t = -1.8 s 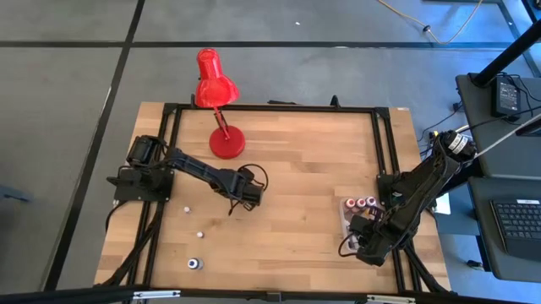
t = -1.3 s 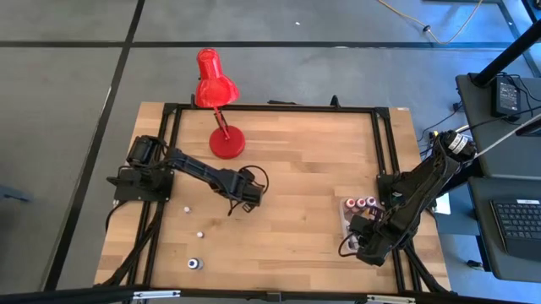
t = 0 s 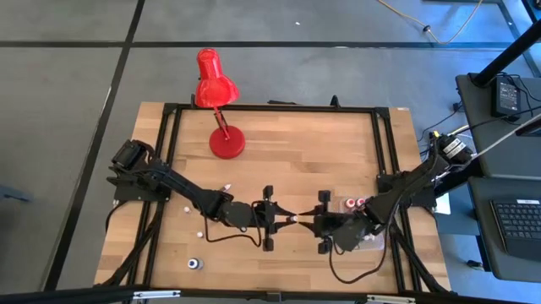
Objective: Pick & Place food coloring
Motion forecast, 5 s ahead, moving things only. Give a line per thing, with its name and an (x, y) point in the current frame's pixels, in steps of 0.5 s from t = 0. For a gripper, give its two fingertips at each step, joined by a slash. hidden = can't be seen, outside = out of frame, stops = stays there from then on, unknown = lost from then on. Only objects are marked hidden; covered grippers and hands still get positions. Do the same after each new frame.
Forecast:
robot's left gripper: (296, 215)/(297, 221) (296, 218)/(297, 223) (298, 222)/(297, 227) (297, 222)/(297, 229) (297, 222)/(297, 229) (295, 215)/(295, 226) (280, 202)/(283, 212) (276, 199)/(279, 208) (252, 187)/(256, 195) (226, 179)/(233, 186) (225, 182)/(233, 190)
robot's right gripper: (300, 221)/(300, 215) (293, 232)/(291, 218) (290, 230)/(289, 221) (290, 227)/(290, 224) (290, 227)/(290, 224) (294, 226)/(293, 222) (336, 229)/(336, 225) (362, 243)/(363, 240) (359, 242)/(360, 238) (357, 245)/(360, 238) (357, 246)/(360, 237)

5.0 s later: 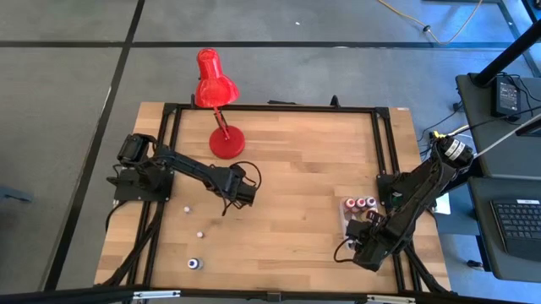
small maroon food coloring bottle: hidden hidden hidden hidden hidden hidden (287, 220) (293, 222) (297, 225) (297, 227) (305, 226)
robot's left gripper: (225, 182)/(233, 190) (224, 181)/(234, 190) (223, 184)/(232, 192) (223, 187)/(231, 194) (226, 191)/(228, 194) (242, 197)/(244, 200) (290, 217)/(290, 222) (299, 223)/(298, 229) (301, 223)/(300, 228) (301, 223)/(300, 228) (301, 221)/(298, 233)
robot's right gripper: (357, 246)/(360, 237) (356, 245)/(359, 236) (356, 245)/(359, 236) (356, 246)/(358, 237) (356, 246)/(359, 237) (347, 243)/(349, 233) (313, 237)/(312, 226) (299, 234)/(297, 218) (295, 233)/(294, 220) (294, 229)/(293, 224) (294, 227)/(294, 222)

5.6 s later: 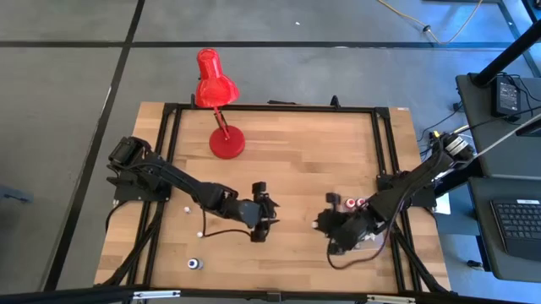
robot's left gripper: (280, 206)/(280, 219) (266, 203)/(267, 216) (243, 206)/(245, 218) (231, 213)/(233, 224) (222, 220)/(227, 230) (204, 221)/(211, 230) (198, 229)/(205, 238) (199, 231)/(206, 240) (200, 232)/(205, 240) (201, 234)/(204, 238) (205, 237)/(207, 240)
robot's right gripper: (312, 228)/(312, 223) (357, 238)/(359, 234) (363, 237)/(364, 234) (361, 240)/(363, 234) (361, 240)/(363, 234) (360, 240)/(363, 233) (359, 241)/(362, 235) stops

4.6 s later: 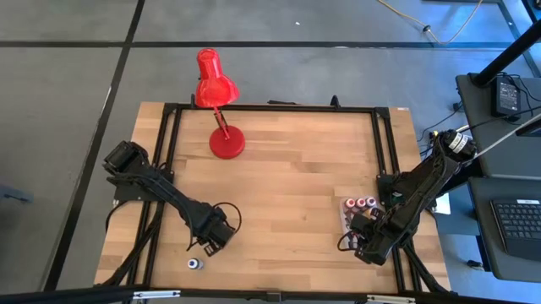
small red food coloring bottle: hidden hidden hidden hidden hidden (285, 223) (290, 219) (295, 214) (296, 214) (304, 218) (324, 230)
robot's left gripper: (202, 234)/(204, 237) (205, 237)/(207, 240) (207, 237)/(208, 240) (217, 238)/(218, 241) (254, 236)/(254, 239) (287, 218)/(287, 222) (294, 212)/(294, 216) (294, 212)/(294, 215) (294, 212)/(294, 216) (292, 210)/(292, 218) (279, 213)/(280, 222)
robot's right gripper: (359, 242)/(362, 235) (357, 245)/(359, 238) (357, 245)/(359, 238) (345, 238)/(346, 230) (325, 238)/(324, 230) (302, 230)/(302, 222) (299, 220)/(301, 213) (296, 215)/(298, 208) (296, 214)/(297, 211) (297, 216)/(298, 212) (310, 229)/(311, 225)

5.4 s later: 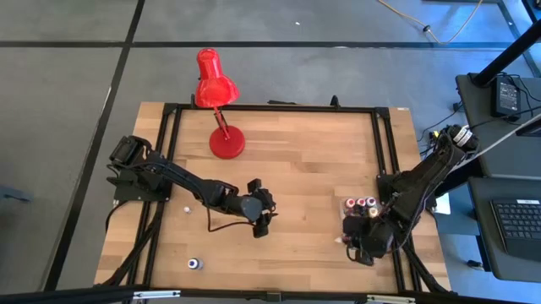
small dark food coloring bottle: (187, 209) (187, 209) (187, 209) (187, 209) (187, 209) hidden hidden hidden hidden (287, 221) (292, 222)
robot's left gripper: (277, 204)/(278, 213) (270, 204)/(271, 214) (253, 204)/(256, 215) (206, 193)/(213, 203) (186, 203)/(194, 214) (186, 207)/(193, 218) (186, 210)/(191, 218) (187, 212)/(190, 216) (209, 215)/(211, 219) (271, 221)/(272, 225) (296, 218)/(296, 223)
robot's right gripper: (343, 243)/(343, 239) (360, 236)/(362, 233) (359, 238)/(361, 233) (359, 239)/(361, 233) (359, 239)/(361, 232) (358, 239)/(361, 232) (359, 239)/(361, 232) (357, 238)/(359, 231) (357, 241)/(360, 235) (335, 229)/(335, 220) (319, 234)/(318, 225)

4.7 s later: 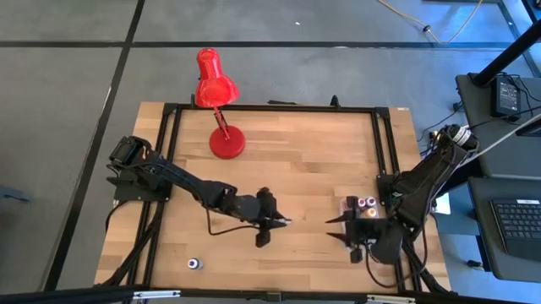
small dark food coloring bottle: (287, 221) (296, 222) (296, 222) (297, 221) (297, 222) (297, 222) (297, 220) stops
robot's left gripper: (285, 219)/(286, 224) (297, 220)/(296, 225) (297, 220)/(297, 225) (298, 219)/(298, 224) (298, 219)/(298, 225) (298, 220)/(298, 225) (298, 217)/(298, 222) (298, 218)/(298, 222) (298, 218)/(298, 223) (298, 217)/(297, 227) (288, 216)/(288, 227)
robot's right gripper: (328, 231)/(327, 222) (314, 232)/(313, 222) (305, 228)/(304, 218) (312, 250)/(305, 235) (303, 228)/(301, 211) (297, 222)/(296, 211) (299, 226)/(298, 217) (299, 226)/(298, 217) (298, 222)/(298, 218) (299, 220)/(299, 216) (305, 223)/(305, 219)

